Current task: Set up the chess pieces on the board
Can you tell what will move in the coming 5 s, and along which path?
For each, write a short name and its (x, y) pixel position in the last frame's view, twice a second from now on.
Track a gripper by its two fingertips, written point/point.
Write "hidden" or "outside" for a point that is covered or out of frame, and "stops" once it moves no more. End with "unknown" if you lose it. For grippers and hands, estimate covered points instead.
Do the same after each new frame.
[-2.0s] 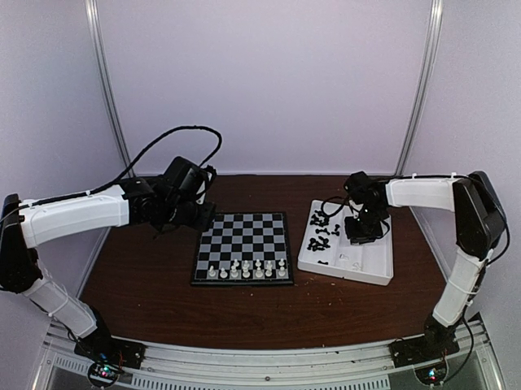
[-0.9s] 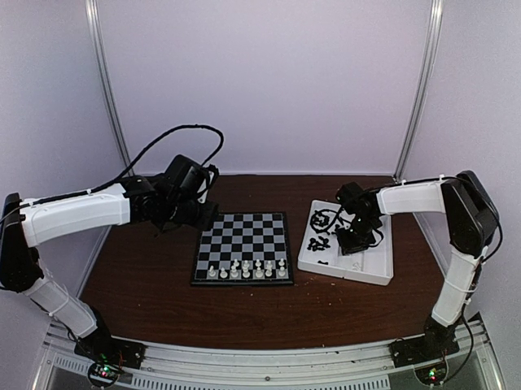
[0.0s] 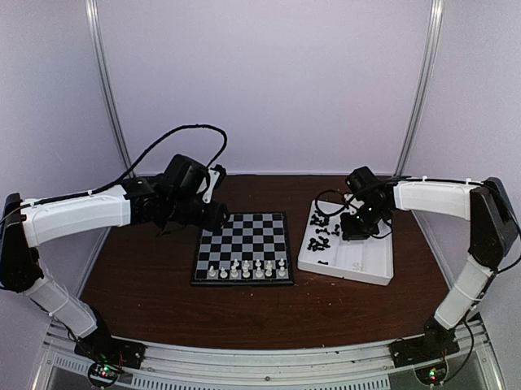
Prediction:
white chess pawn: (345, 240) (333, 224) (335, 214) (335, 212) (335, 215) (335, 216) (335, 222) (335, 225) stops
robot's left gripper: (214, 212)/(229, 217) (275, 216)/(290, 223) (316, 218)/(328, 229) (325, 213)/(334, 223) (329, 215)/(336, 223) (329, 222)/(336, 231) (331, 224)/(336, 231) (333, 226)/(337, 233) (334, 228)/(337, 233) (335, 230)/(336, 231) (330, 228)/(331, 229)
robot's right gripper: (344, 237)/(348, 237) (332, 222)/(336, 224) (335, 212)/(336, 216) (336, 210)/(337, 214) (335, 214)/(336, 218) (336, 213)/(337, 217) (336, 219)/(336, 224) (336, 220)/(336, 225) (336, 222)/(336, 226) (336, 222)/(337, 226) (341, 215)/(344, 232)

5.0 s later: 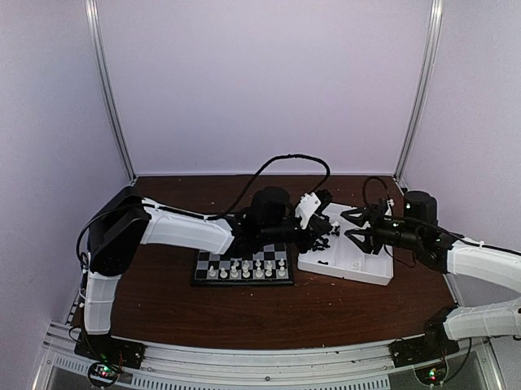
white chess pawn: (332, 225) (315, 225) (255, 227) (227, 243) (218, 252) (222, 257) (224, 261) stops
robot's left gripper: (330, 228)/(331, 229) (315, 225)/(316, 226) (248, 229)/(249, 230) (208, 246)/(209, 247) (218, 253)/(219, 254) (219, 256)/(220, 257) (220, 260)/(221, 260) (221, 261)/(222, 262) stops
robot's right gripper: (342, 214)/(345, 232) (357, 212)/(367, 231) (358, 216)/(371, 233) (359, 218)/(372, 234) (360, 222)/(373, 238) (361, 225)/(374, 241) (363, 226)/(375, 242) stops

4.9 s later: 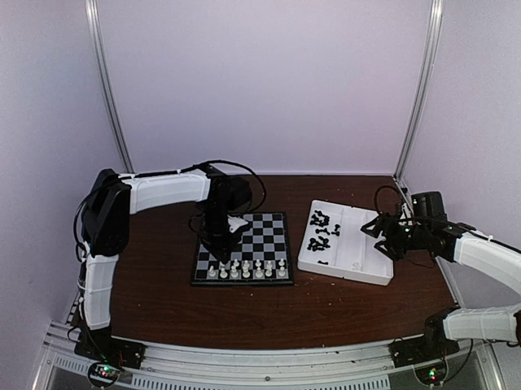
robot's left gripper: (221, 261)/(226, 264) (222, 262)/(226, 264) (222, 263)/(227, 266) (220, 261)/(227, 265) (220, 240)/(228, 245) (208, 207)/(217, 212) (195, 203)/(212, 210) (181, 203)/(206, 213) stops
robot's right gripper: (362, 229)/(374, 245) (362, 230)/(375, 246) (363, 229)/(375, 246) (363, 229)/(375, 246) (363, 232)/(375, 244) (361, 240)/(373, 245) (359, 247)/(369, 251) (351, 254)/(362, 258) (349, 260)/(361, 264) (345, 264)/(357, 268) (350, 260)/(355, 261)

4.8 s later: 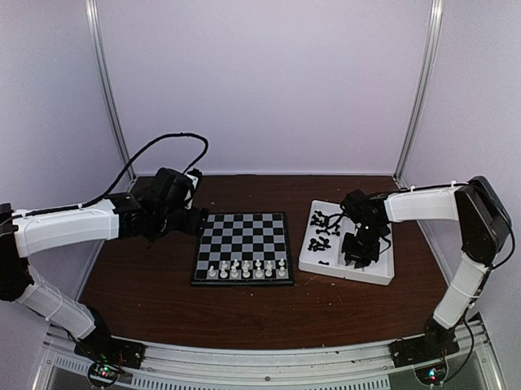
robot's right gripper: (347, 263)/(355, 266) (349, 253)/(355, 254) (353, 255)/(364, 257) (351, 260)/(362, 261) (351, 261)/(363, 262) (350, 263)/(357, 264) (346, 256)/(358, 258) (343, 268)/(360, 271) (345, 265)/(353, 266) (347, 242)/(354, 244) (363, 241)/(372, 242)

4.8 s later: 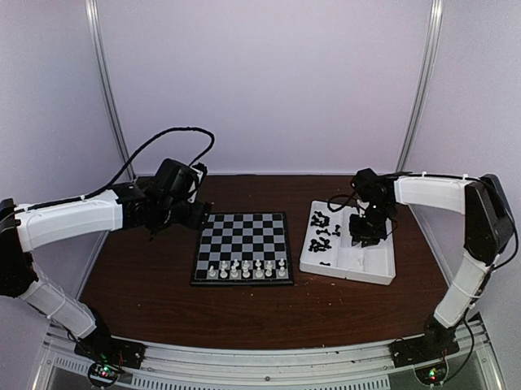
white chess pawn: (360, 262) (360, 262) (362, 265) (364, 262) (360, 241) (363, 246) (362, 247) (362, 247) (362, 246) (361, 242) (357, 237)
white plastic tray: (348, 242) (348, 242) (351, 245) (355, 244) (353, 232) (357, 240) stops
robot's left gripper: (183, 202)/(208, 212) (185, 202)/(210, 212) (183, 201)/(208, 211) (184, 201)/(209, 211) (184, 201)/(209, 211) (185, 202)/(210, 213) (187, 204)/(212, 214) (188, 204)/(213, 214) (188, 203)/(213, 214) (188, 203)/(213, 214) (205, 203)/(230, 213)
robot's right gripper: (353, 244)/(362, 245) (364, 245)/(372, 246) (366, 250)/(366, 250) (368, 246)/(368, 246) (371, 242)/(371, 242) (373, 246)/(373, 246) (372, 237)/(378, 237) (365, 235)/(371, 235) (359, 245)/(364, 245) (359, 244)/(362, 244) (354, 232)/(358, 233)

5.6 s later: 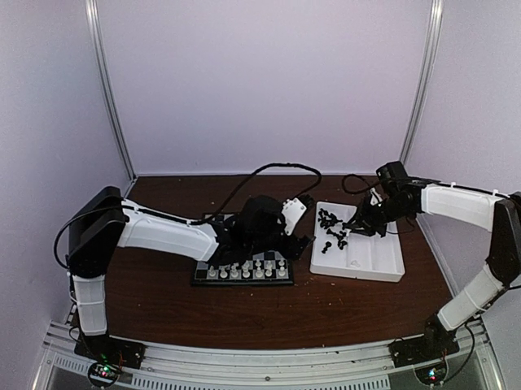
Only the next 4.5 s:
white chess pawn: (348, 232) (345, 232) (343, 234) (342, 236) (340, 236) (339, 237) (339, 237) hidden hidden hidden
robot's left gripper: (295, 220)/(314, 238) (324, 232)/(333, 258) (331, 234)/(336, 252) (336, 232)/(339, 245) (337, 233)/(339, 245) (337, 237)/(339, 245) (337, 238)/(338, 240) (336, 239)/(336, 241) (314, 229)/(315, 231) (264, 231)/(265, 232)
robot's right gripper: (346, 227)/(349, 230) (342, 227)/(345, 231) (341, 230)/(343, 234) (340, 231)/(342, 235) (339, 231)/(341, 236) (336, 233)/(338, 238) (336, 233)/(338, 238) (335, 224)/(338, 242) (352, 199)/(367, 223) (365, 203)/(389, 214)

